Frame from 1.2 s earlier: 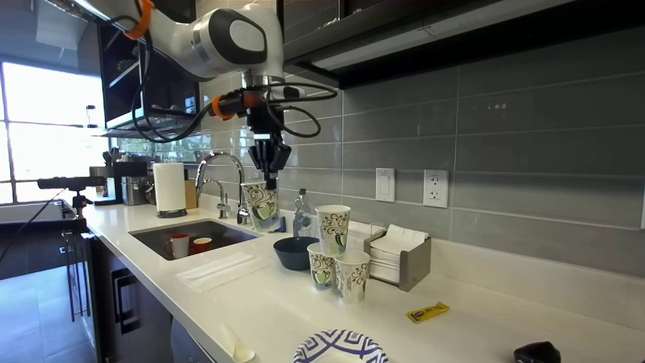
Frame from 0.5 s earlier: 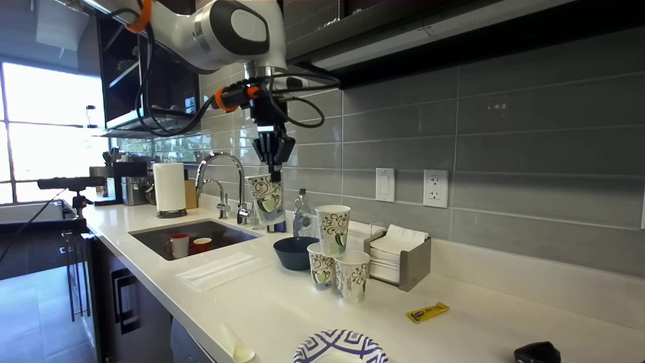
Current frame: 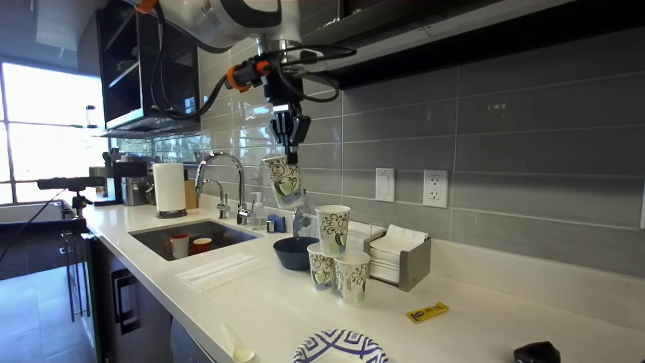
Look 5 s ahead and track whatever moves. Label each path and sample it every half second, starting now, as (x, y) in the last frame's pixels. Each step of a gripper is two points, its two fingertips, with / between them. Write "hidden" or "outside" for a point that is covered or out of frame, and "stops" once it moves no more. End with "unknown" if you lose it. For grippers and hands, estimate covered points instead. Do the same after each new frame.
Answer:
patterned paper cup: (284, 181) (296, 178) (308, 176) (315, 176) (319, 178) (322, 181) (324, 185) (325, 188) (330, 215) (332, 225) (332, 225)
gripper: (294, 164)/(293, 164) (305, 156)/(305, 156) (315, 160)/(315, 160) (324, 161)/(323, 160) (325, 162)/(324, 162) (331, 166)/(330, 166) (332, 169)/(332, 169) (333, 174)/(333, 174) (337, 177)/(332, 175) (343, 173)/(330, 168) (344, 172)/(329, 166)

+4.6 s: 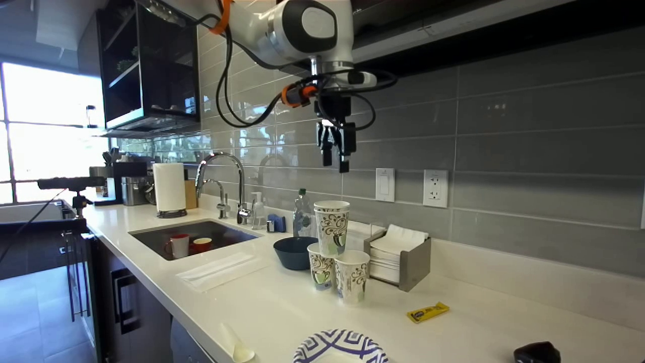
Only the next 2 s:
gripper: (344, 173)/(329, 167) (344, 172)/(329, 166) (343, 175)/(327, 169) (345, 185)/(329, 177) (346, 190)/(329, 181)

